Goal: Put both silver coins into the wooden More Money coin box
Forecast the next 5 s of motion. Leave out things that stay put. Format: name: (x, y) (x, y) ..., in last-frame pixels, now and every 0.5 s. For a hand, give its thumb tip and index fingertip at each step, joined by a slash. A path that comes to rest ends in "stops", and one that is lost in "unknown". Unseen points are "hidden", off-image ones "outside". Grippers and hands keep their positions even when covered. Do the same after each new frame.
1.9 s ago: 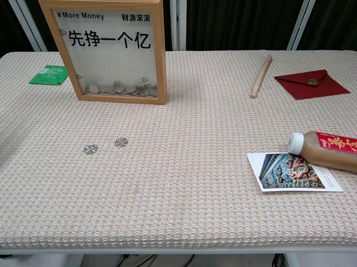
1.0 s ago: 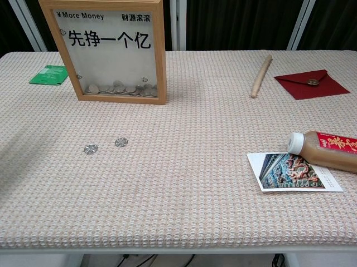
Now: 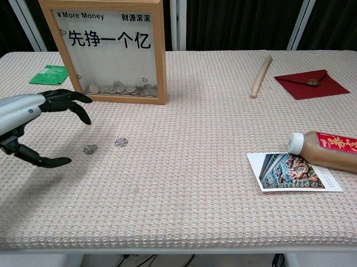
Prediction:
silver coin: (91, 149) (91, 149) (91, 149) (90, 149) (90, 149) (90, 149) (90, 149) (92, 146) (92, 144) (83, 133) hidden
left robot hand: (71, 160)/(90, 123) (81, 161)/(96, 139) (81, 164)/(96, 143) (82, 163)/(95, 146) (83, 160)/(94, 148) (85, 156)/(94, 148) (90, 151)/(90, 147) (91, 147)/(91, 143) (92, 145)/(91, 142) (83, 135)/(80, 132) outside

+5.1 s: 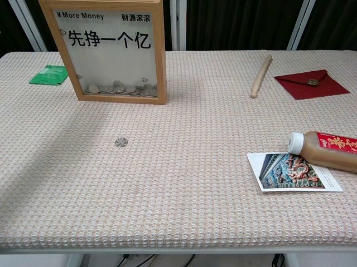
left robot hand: outside outside outside outside outside outside outside outside (16, 107)/(44, 61) (41, 144)/(73, 98) (71, 155)/(101, 115)

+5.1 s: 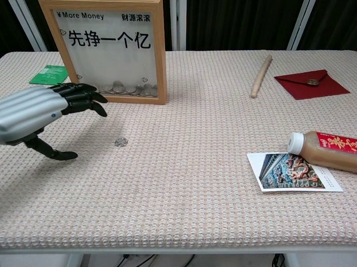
left robot hand: (77, 155)/(106, 116) (98, 154)/(122, 124) (102, 154)/(120, 134) (109, 152)/(124, 140) (111, 150)/(126, 142) (114, 148)/(126, 143) (116, 147)/(126, 142) (119, 145)/(127, 140) (120, 144)/(126, 135) (121, 142)/(124, 136) (123, 140)/(125, 137)

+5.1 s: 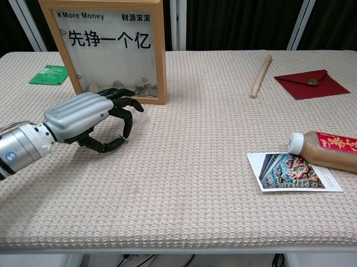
silver coin: (124, 139) (119, 130) (47, 63) hidden hidden hidden hidden hidden hidden hidden (142, 85)
left robot hand: (123, 140)/(125, 137) (119, 131)/(121, 128) (45, 65)/(48, 59) outside outside outside outside outside outside outside outside

